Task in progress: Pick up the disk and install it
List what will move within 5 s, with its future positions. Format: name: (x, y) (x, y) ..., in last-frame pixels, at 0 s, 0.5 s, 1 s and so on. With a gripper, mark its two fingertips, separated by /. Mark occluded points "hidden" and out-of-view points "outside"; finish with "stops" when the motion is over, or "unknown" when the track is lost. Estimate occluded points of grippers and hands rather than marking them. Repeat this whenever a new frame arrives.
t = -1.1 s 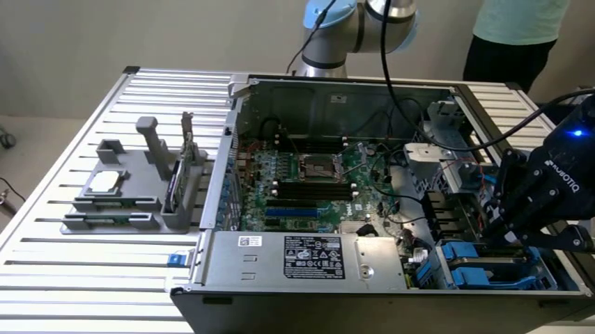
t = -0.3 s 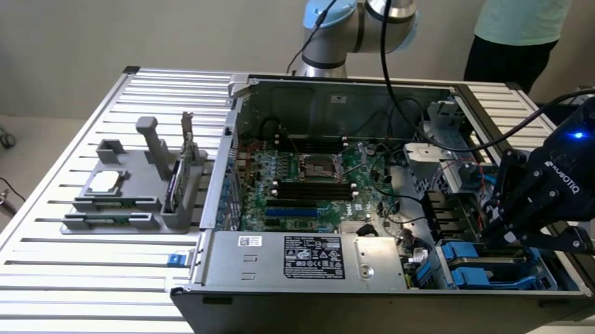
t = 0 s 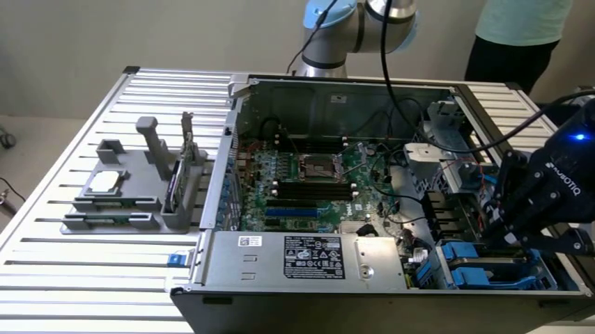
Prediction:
black Robotiq gripper: (481, 238)/(486, 245) (481, 240)/(486, 246) (481, 241)/(486, 247) (481, 241)/(486, 248) (480, 242)/(485, 249) (480, 244)/(485, 251) (478, 243)/(483, 250) (474, 241)/(480, 247) (471, 238)/(476, 244) (468, 235)/(473, 242) (465, 233)/(470, 239)

